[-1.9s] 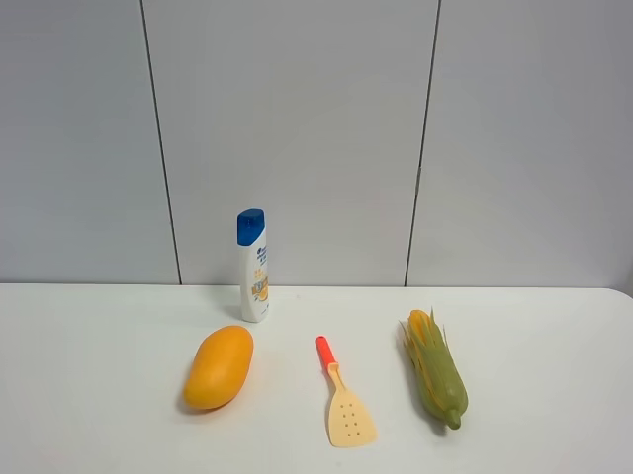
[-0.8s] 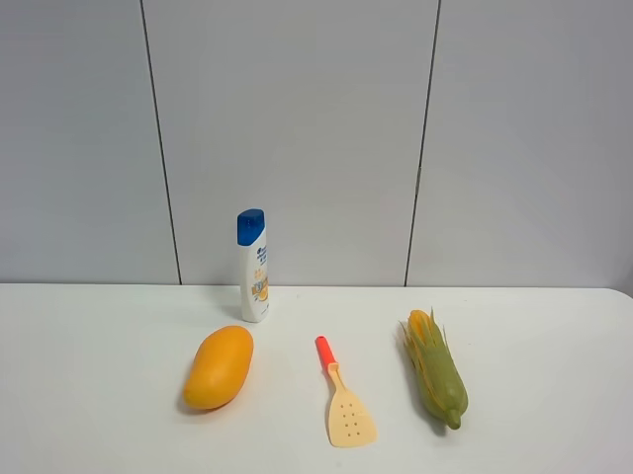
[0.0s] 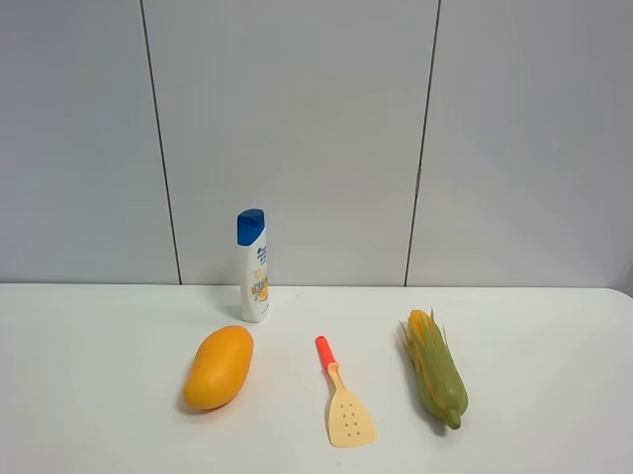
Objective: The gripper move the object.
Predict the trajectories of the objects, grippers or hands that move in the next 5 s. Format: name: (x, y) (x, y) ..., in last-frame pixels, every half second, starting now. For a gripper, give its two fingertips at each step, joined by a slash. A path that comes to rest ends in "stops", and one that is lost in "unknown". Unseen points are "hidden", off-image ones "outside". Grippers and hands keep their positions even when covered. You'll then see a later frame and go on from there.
corn cob with green husk: (436, 370) (436, 370) (436, 370) (436, 370) (436, 370) (436, 370) (436, 370) (439, 370) (442, 344) (374, 263) (212, 259)
black robot gripper: outside outside (531, 223)/(619, 252) (457, 291)/(543, 309) (409, 335)/(491, 346) (403, 338)/(481, 346) (400, 343)/(477, 348) (410, 377)/(481, 376) (416, 351)/(459, 342) (347, 282)/(382, 265) (193, 293)/(227, 268)

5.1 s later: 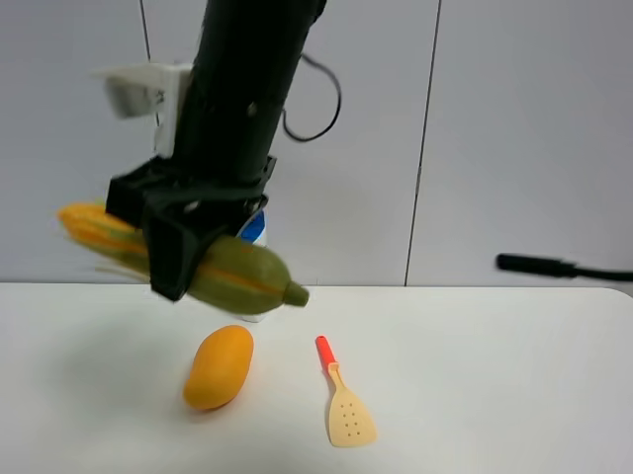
corn cob with green husk: (186, 259) (179, 340) (184, 394) (188, 437) (190, 432) (189, 424) (191, 430) stops
black robot gripper: (168, 294)/(203, 269) (158, 375)/(192, 358) (159, 430)/(192, 419) (160, 472)/(192, 468) (160, 471)/(192, 466) (159, 462)/(191, 457) (179, 464)/(205, 427) (184, 464)/(211, 413) (188, 385)/(222, 326) (222, 187)/(278, 132) (246, 112)/(315, 67)

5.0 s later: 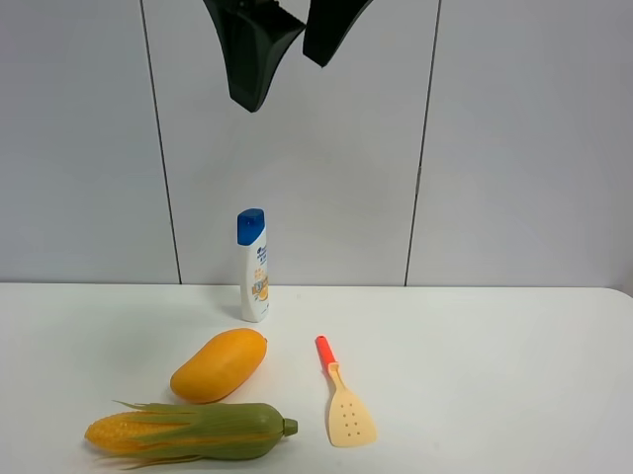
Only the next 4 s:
black robot gripper: (248, 107)/(318, 62) (304, 61)/(373, 22) outside outside outside outside outside outside outside

